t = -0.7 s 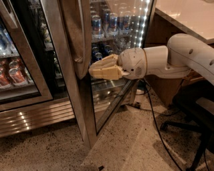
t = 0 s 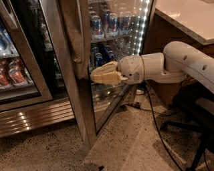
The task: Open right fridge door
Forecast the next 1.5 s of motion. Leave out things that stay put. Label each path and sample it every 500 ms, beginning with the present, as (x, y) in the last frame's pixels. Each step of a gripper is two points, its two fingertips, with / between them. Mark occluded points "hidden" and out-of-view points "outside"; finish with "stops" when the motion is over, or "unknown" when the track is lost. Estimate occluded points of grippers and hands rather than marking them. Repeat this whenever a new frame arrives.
steel-framed glass fridge door: (100, 57) (105, 57) (115, 53) (122, 50)
robot gripper: (91, 77)/(91, 74) (89, 91)/(89, 87) stops

